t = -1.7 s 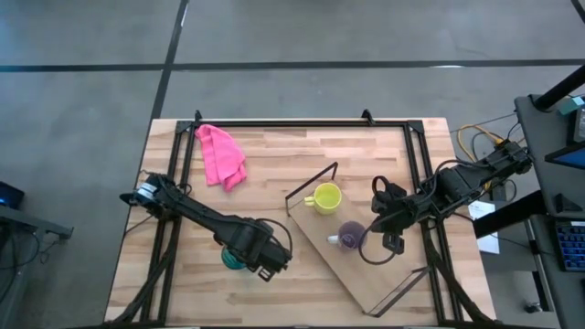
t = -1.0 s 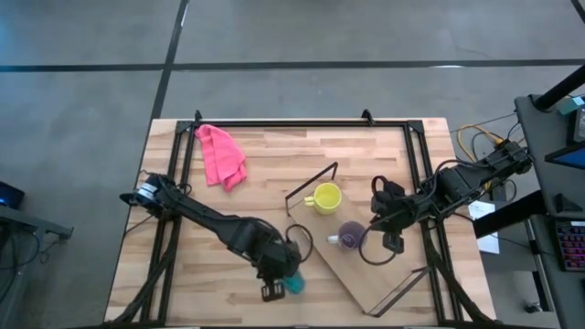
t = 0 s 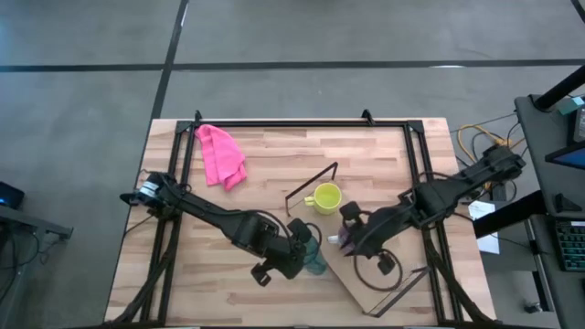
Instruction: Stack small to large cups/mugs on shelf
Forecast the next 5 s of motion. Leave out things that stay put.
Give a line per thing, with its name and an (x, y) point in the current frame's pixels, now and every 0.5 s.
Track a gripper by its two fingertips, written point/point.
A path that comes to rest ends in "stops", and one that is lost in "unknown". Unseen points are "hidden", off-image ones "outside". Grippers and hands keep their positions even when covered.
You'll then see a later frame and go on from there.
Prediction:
teal ribbed glass: (312, 256) (316, 264) (320, 272) (319, 271) (320, 270) (321, 268) (323, 266) (324, 265) (324, 267) (325, 270) (325, 273)
robot's left gripper: (296, 260)/(296, 260) (297, 274)/(297, 274) (302, 274)/(302, 274) (302, 272)/(302, 272) (302, 271)/(302, 271) (306, 272)/(306, 272) (311, 275)/(311, 275) (313, 275)/(313, 275) (316, 280)/(316, 280) (319, 282)/(319, 282) (320, 286)/(320, 286)
robot's right gripper: (344, 255)/(341, 250) (342, 255)/(340, 250) (344, 254)/(342, 249) (351, 269)/(351, 268) (335, 274)/(335, 274) (330, 279)/(330, 279) (330, 276)/(330, 276) (330, 273)/(330, 273) (331, 274)/(331, 274) (334, 280)/(334, 280) (335, 283)/(335, 283)

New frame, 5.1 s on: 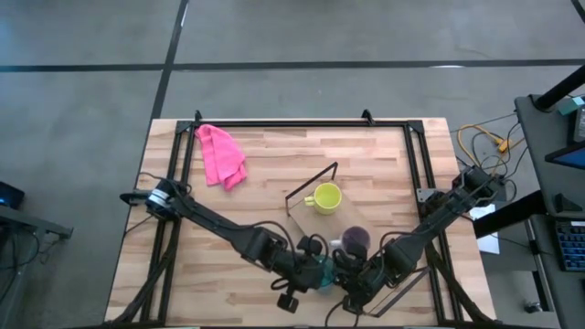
robot's left gripper: (319, 287)/(319, 287) (321, 295)/(321, 295) (323, 298)/(323, 298) (325, 297)/(325, 299) (327, 296)/(326, 299) (330, 297)/(329, 300) (332, 298)/(331, 302) (318, 295)/(317, 299) (310, 291)/(309, 295) (307, 292)/(306, 296) (305, 297)/(304, 300)
robot's right gripper: (336, 284)/(336, 284) (337, 287)/(337, 287) (340, 289)/(340, 289) (339, 286)/(339, 286) (340, 285)/(340, 285) (349, 287)/(349, 287) (354, 301)/(353, 299) (345, 301)/(343, 294) (335, 299)/(332, 291) (332, 299)/(329, 291) (329, 294)/(329, 293)

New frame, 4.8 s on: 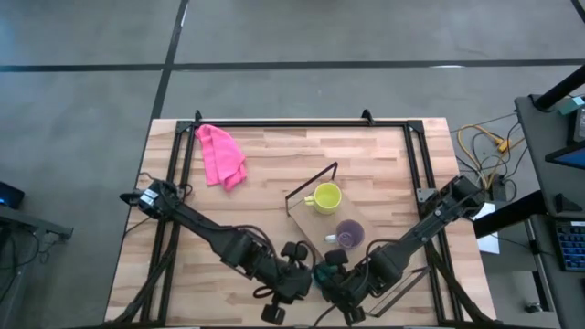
teal ribbed glass: (327, 277) (344, 268) (361, 259) (372, 260) (376, 261) (374, 265) (376, 264) (381, 267) (386, 269) stops
robot's left gripper: (306, 295)/(304, 299) (304, 298)/(303, 302) (304, 298)/(303, 302) (303, 299)/(302, 303) (302, 302)/(301, 305) (300, 305)/(299, 309) (300, 305)/(299, 309) (300, 305)/(298, 309) (299, 305)/(298, 309) (299, 305)/(298, 309) (290, 303)/(289, 308)
robot's right gripper: (329, 295)/(328, 292) (335, 292)/(335, 292) (356, 276)/(356, 275) (378, 276)/(378, 276) (371, 277)/(372, 277) (368, 281)/(368, 281) (369, 281)/(369, 280) (370, 284)/(370, 284) (374, 288)/(376, 282) (379, 284)/(381, 276) (387, 294)/(386, 286)

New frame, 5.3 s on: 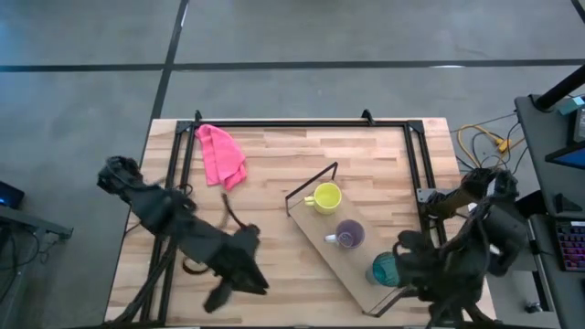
robot's left gripper: (269, 290)/(268, 294) (254, 275)/(252, 279) (247, 279)/(245, 283) (240, 282)/(238, 286) (220, 243)/(217, 247) (203, 215)/(200, 219) (209, 227)/(206, 230) (214, 231)/(211, 233) (216, 223)/(214, 226) (222, 217)/(220, 219) (218, 216)/(215, 218)
robot's right gripper: (402, 296)/(399, 289) (396, 263)/(394, 256) (385, 266)/(383, 259) (334, 248)/(331, 242) (369, 201)/(366, 196) (390, 199)/(387, 195) (385, 200)/(382, 195) (382, 201)/(379, 197) (381, 200)/(378, 196) (380, 202)/(378, 198) (397, 201)/(394, 196)

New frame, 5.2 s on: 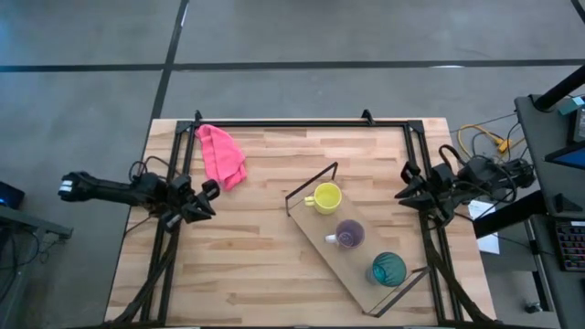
robot's left gripper: (218, 215)/(215, 217) (209, 212)/(206, 214) (208, 213)/(205, 215) (202, 221)/(199, 223) (200, 226)/(197, 229) (208, 229)/(205, 231) stops
robot's right gripper: (397, 202)/(394, 198) (401, 203)/(398, 199) (394, 210)/(391, 205) (389, 213)/(386, 209) (386, 214)/(384, 210) stops

